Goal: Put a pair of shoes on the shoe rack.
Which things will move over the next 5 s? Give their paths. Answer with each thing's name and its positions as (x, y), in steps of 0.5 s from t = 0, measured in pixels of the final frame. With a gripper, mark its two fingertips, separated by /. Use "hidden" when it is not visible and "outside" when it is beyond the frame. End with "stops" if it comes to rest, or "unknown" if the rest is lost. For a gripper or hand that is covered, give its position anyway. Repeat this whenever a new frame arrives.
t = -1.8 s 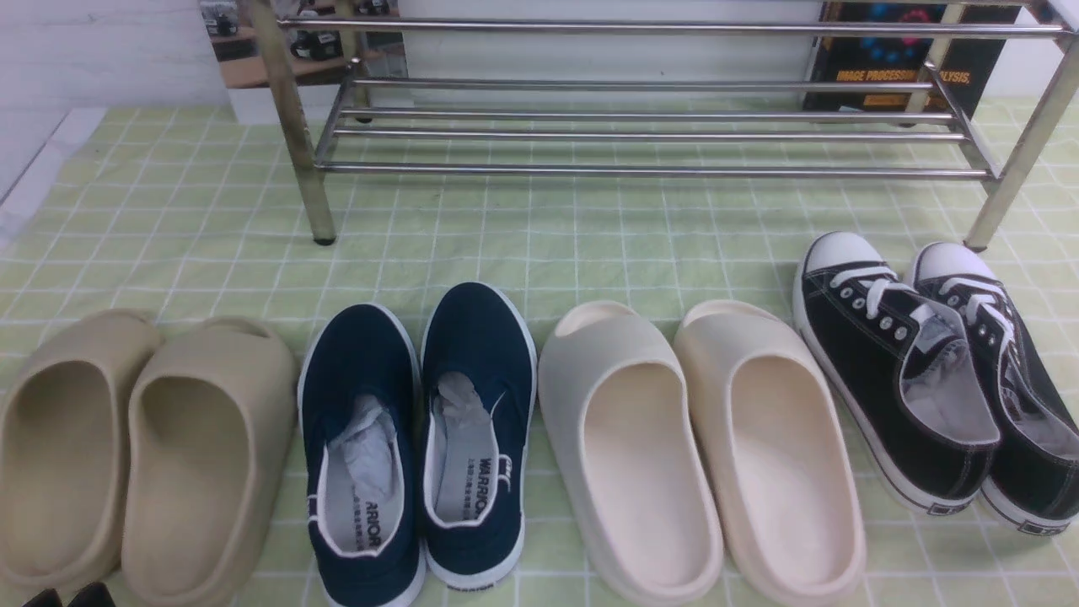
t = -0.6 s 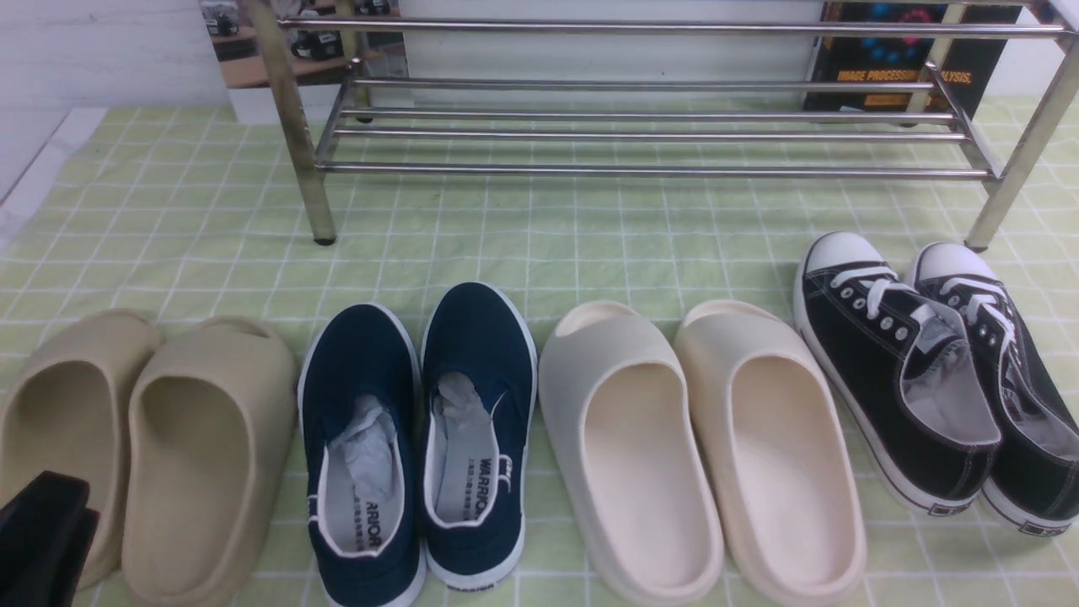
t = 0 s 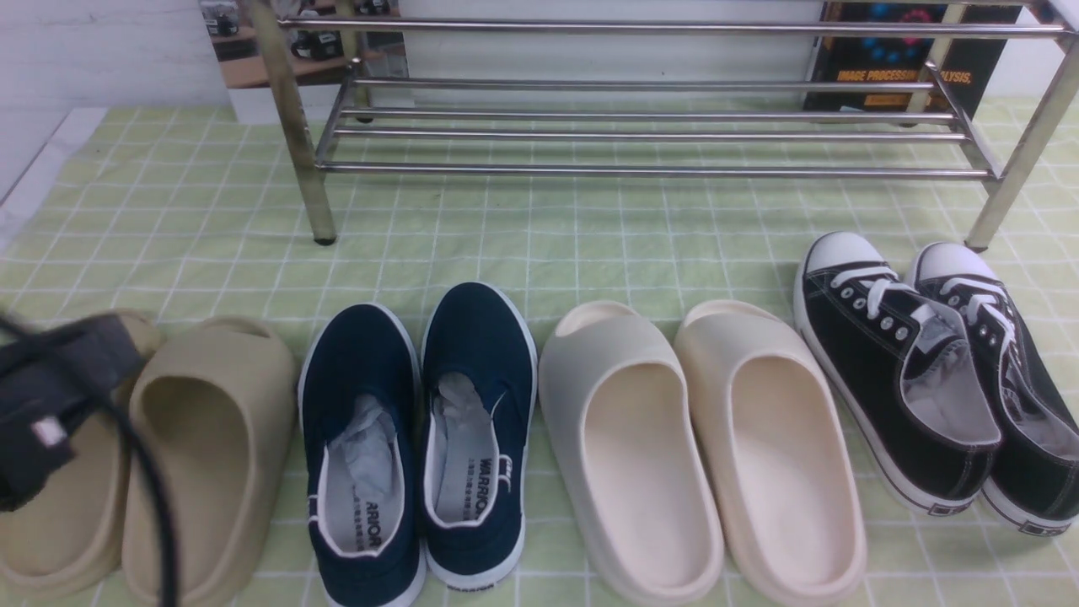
navy slip-on shoe: (362, 452) (362, 452) (362, 452) (362, 451) (403, 323) (433, 199) (457, 131) stops
robot's left gripper: (85, 313)/(86, 312) (194, 487)/(194, 487) (306, 491)/(337, 493) (325, 525)/(367, 527) (338, 391)/(341, 391) (403, 235)/(406, 235) (436, 162)/(439, 162) (435, 137)/(451, 135) (389, 69)/(415, 67) (441, 214)/(441, 214) (470, 219)/(470, 219)

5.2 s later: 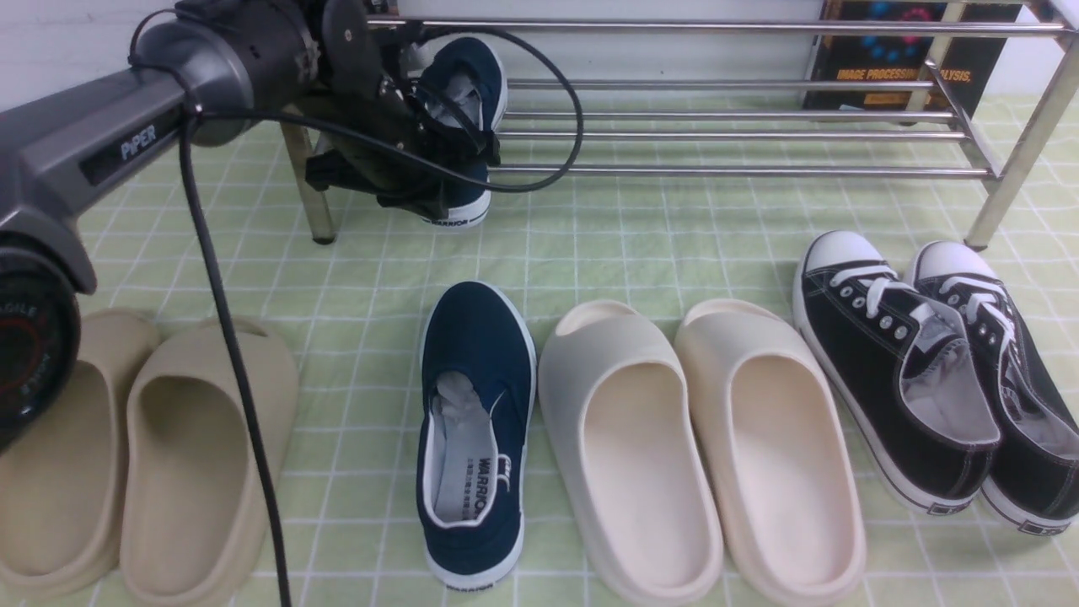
navy slip-on shoe: (457, 132) (454, 105) (441, 110) stops
navy slip-on shoe: (475, 433) (475, 433) (475, 433) (475, 433) (475, 433) (475, 433) (499, 354) (529, 256) (529, 212) (558, 134) (542, 96)
robot's left gripper: (459, 201)/(459, 201) (466, 147)/(466, 147) (429, 160)/(429, 160) (332, 48)/(332, 48) (325, 300)/(325, 300) (414, 478)/(438, 479) (429, 495)/(475, 491) (483, 296)/(484, 296) (510, 219)/(511, 219) (548, 154)/(549, 154) (531, 128)/(532, 127)

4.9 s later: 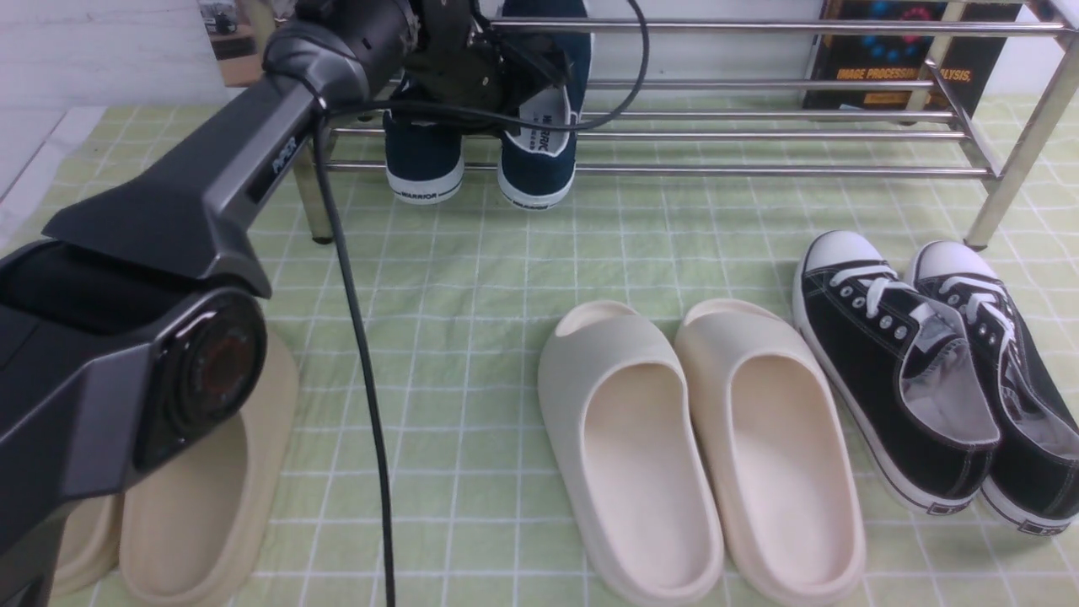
robot's left gripper: (534, 114)/(535, 114) (523, 114)/(540, 108) (492, 84)/(512, 81) (571, 189)/(571, 189) (551, 151)/(551, 151) (514, 86)/(514, 86) outside (28, 175)/(28, 175) outside outside (10, 513)/(10, 513)

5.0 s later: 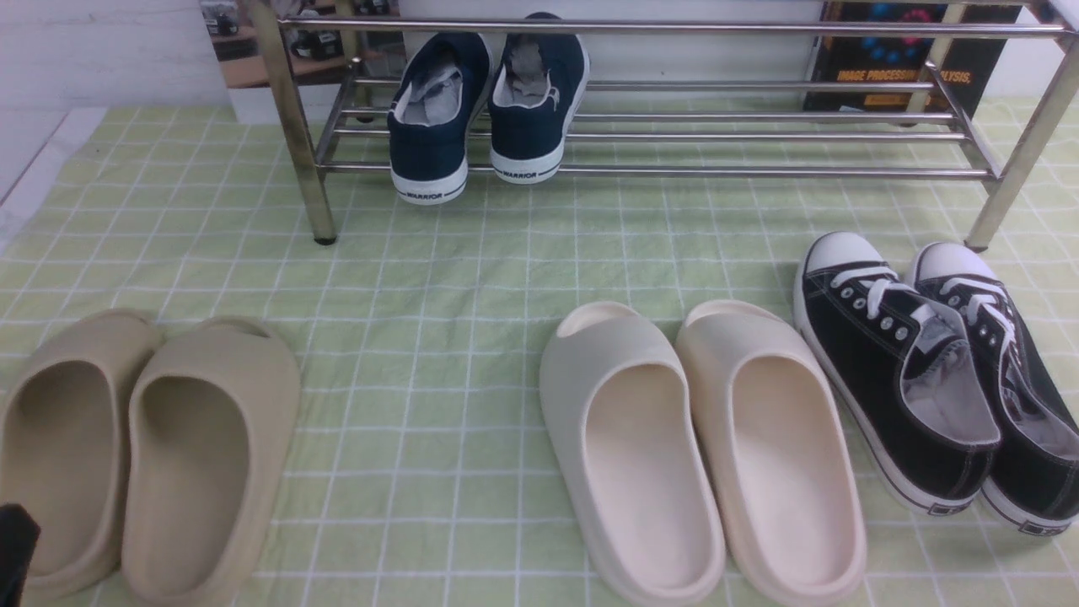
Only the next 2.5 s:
robot's left gripper: (10, 513)/(10, 513) (47, 588)/(47, 588) (53, 600)/(53, 600) stops

